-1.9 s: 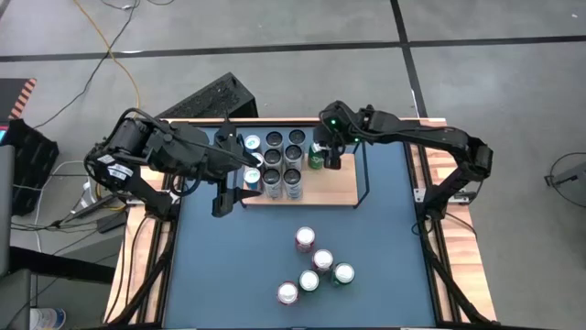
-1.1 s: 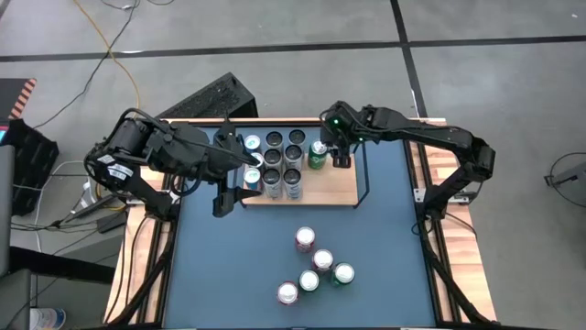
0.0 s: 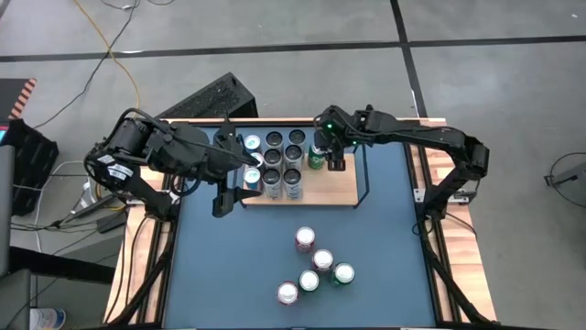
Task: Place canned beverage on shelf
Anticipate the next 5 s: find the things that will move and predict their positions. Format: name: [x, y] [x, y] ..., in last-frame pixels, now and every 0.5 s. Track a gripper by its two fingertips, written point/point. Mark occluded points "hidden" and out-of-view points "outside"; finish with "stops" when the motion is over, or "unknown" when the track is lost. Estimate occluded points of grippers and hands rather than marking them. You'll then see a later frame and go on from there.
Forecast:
robot's left gripper: [261, 165]/[262, 194] [261, 165]/[261, 194] [261, 164]/[261, 194] [261, 164]/[261, 193] [295, 192]/[293, 220] [305, 219]/[308, 244] [318, 242]/[323, 269] [322, 263]/[327, 289] [305, 261]/[316, 283] [314, 267]/[323, 290] [304, 264]/[313, 286]
robot's right gripper: [320, 155]/[320, 138] [317, 155]/[318, 138] [315, 153]/[316, 136] [312, 150]/[313, 132] [354, 158]/[355, 137] [385, 157]/[387, 136] [383, 160]/[386, 138] [383, 161]/[387, 142] [388, 172]/[390, 151] stops

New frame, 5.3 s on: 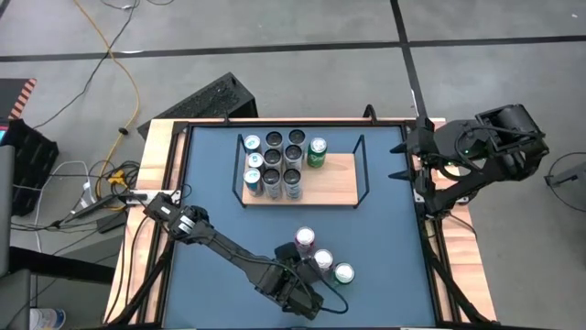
green soda can: hidden hidden hidden hidden [313, 198] [321, 164] [320, 170] [319, 176] stops
robot's left gripper: [302, 265]/[308, 285] [303, 266]/[305, 286] [311, 265]/[310, 286] [315, 250]/[311, 272] [312, 173]/[310, 195] [320, 148]/[318, 169] [323, 155]/[322, 174] [321, 161]/[320, 179] [320, 164]/[319, 181] [321, 163]/[319, 183] [322, 154]/[320, 175]
robot's right gripper: [389, 175]/[390, 154] [389, 176]/[390, 154] [393, 175]/[392, 153] [399, 163]/[401, 142] [396, 151]/[402, 131] stops

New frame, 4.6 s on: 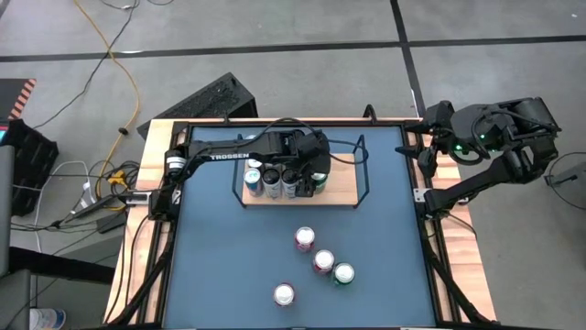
robot's left gripper: [321, 163]/[319, 183] [323, 151]/[321, 172] [325, 184]/[322, 199] [319, 186]/[319, 186] [322, 179]/[322, 179] [321, 173]/[321, 173] [328, 216]/[327, 218] [353, 250]/[346, 267] [366, 266]/[360, 293] [357, 262]/[352, 287] [350, 263]/[345, 287]

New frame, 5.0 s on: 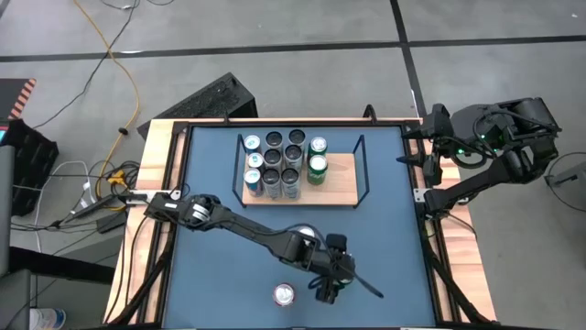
green soda can: [342, 274] [345, 281] [349, 280] hidden hidden [249, 261] stops
robot's left gripper: [350, 263]/[345, 287] [352, 272]/[347, 292] [352, 263]/[346, 285] [290, 241]/[284, 264] [264, 246]/[256, 267] [256, 252]/[245, 270] [253, 251]/[244, 268] [256, 249]/[244, 269] [266, 242]/[260, 266] [248, 225]/[262, 237] [235, 249]/[252, 260]
robot's right gripper: [397, 158]/[401, 139] [397, 159]/[401, 139] [397, 159]/[400, 138] [397, 158]/[401, 137] [393, 152]/[399, 133] [384, 155]/[391, 135] [380, 157]/[386, 138] stops

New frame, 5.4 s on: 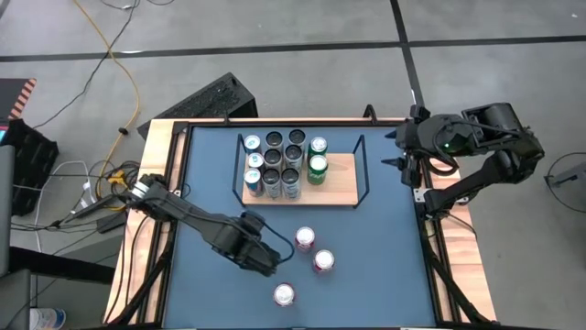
green soda can: hidden hidden hidden [246, 258] [246, 258] [246, 258] hidden [291, 218] [310, 196] [320, 188] [320, 189]
robot's left gripper: [238, 237]/[257, 250] [237, 246]/[257, 258] [239, 249]/[258, 262] [240, 245]/[258, 259] [240, 248]/[257, 262] [243, 251]/[255, 264] [256, 237]/[262, 254] [278, 208]/[279, 227] [303, 176]/[303, 196] [316, 172]/[313, 190] [315, 175]/[312, 192]

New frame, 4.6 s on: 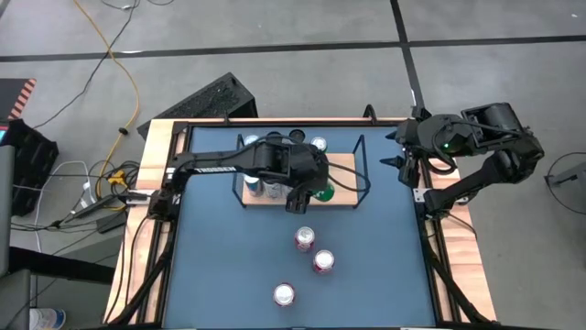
robot's left gripper: [317, 173]/[313, 191] [315, 177]/[312, 193] [316, 177]/[312, 194] [315, 179]/[310, 196] [316, 179]/[310, 195] [317, 178]/[309, 195] [317, 177]/[310, 194] [317, 176]/[310, 193] [318, 175]/[310, 194] [320, 172]/[313, 193] [311, 161]/[307, 186]
robot's right gripper: [380, 160]/[385, 139] [380, 157]/[386, 137] [380, 157]/[386, 137] [380, 157]/[386, 137] [380, 157]/[386, 137] [380, 157]/[386, 137] [380, 157]/[386, 137] [380, 157]/[386, 137] [380, 157]/[386, 137] [380, 157]/[386, 137] [367, 157]/[373, 137]

